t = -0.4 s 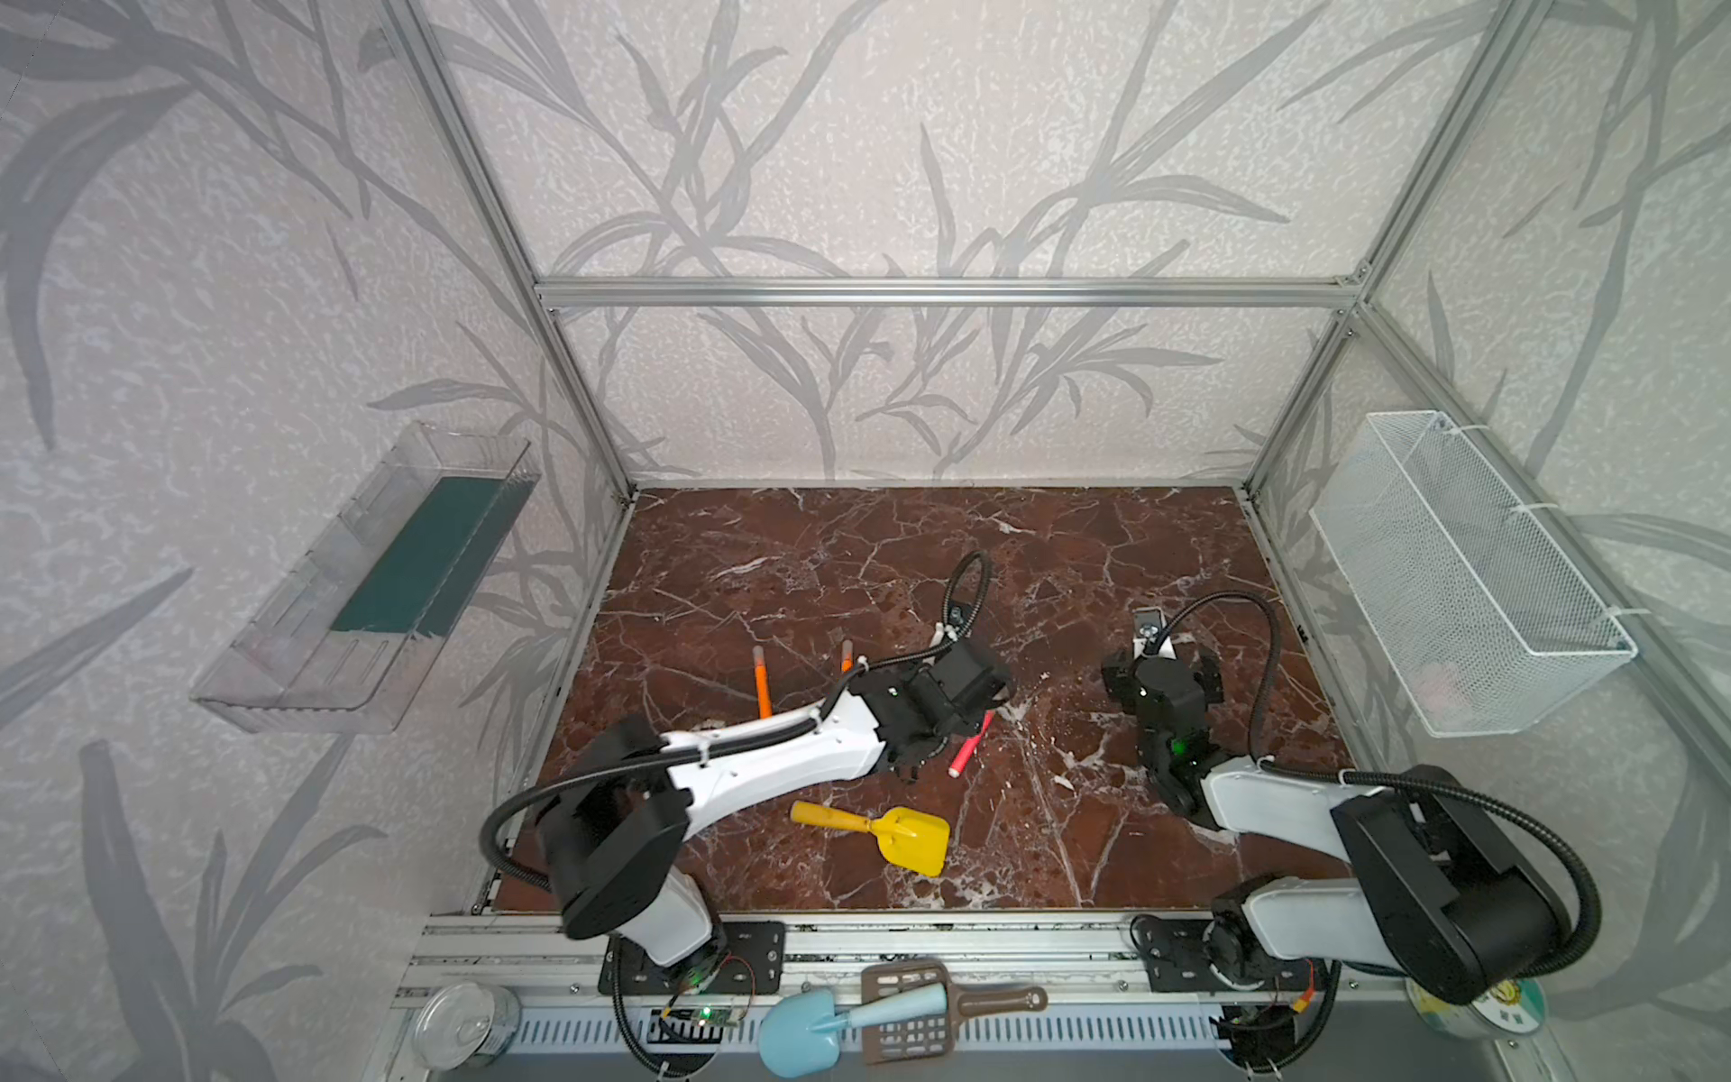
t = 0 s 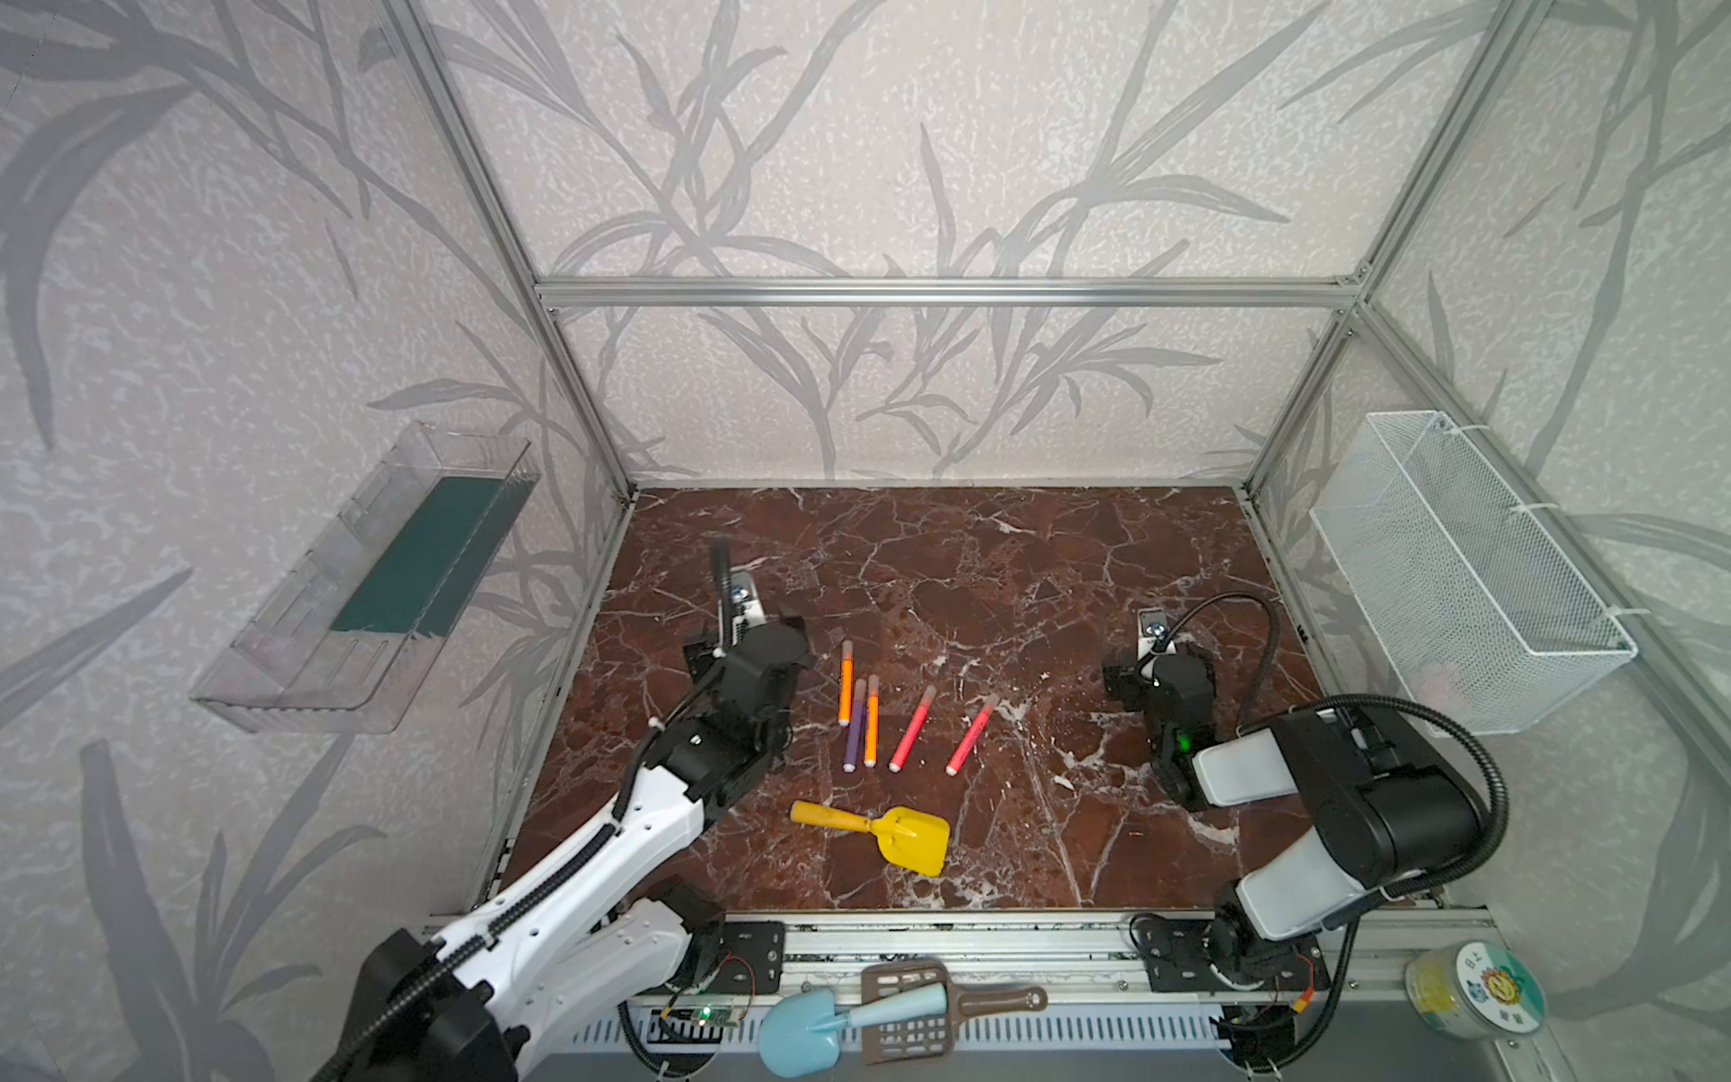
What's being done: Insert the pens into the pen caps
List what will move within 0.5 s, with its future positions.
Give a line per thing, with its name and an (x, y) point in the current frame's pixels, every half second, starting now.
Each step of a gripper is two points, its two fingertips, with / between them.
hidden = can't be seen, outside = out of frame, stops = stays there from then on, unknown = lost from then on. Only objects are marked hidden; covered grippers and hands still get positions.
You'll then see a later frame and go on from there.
left gripper: (733, 633)/(768, 636) (703, 652)/(734, 653)

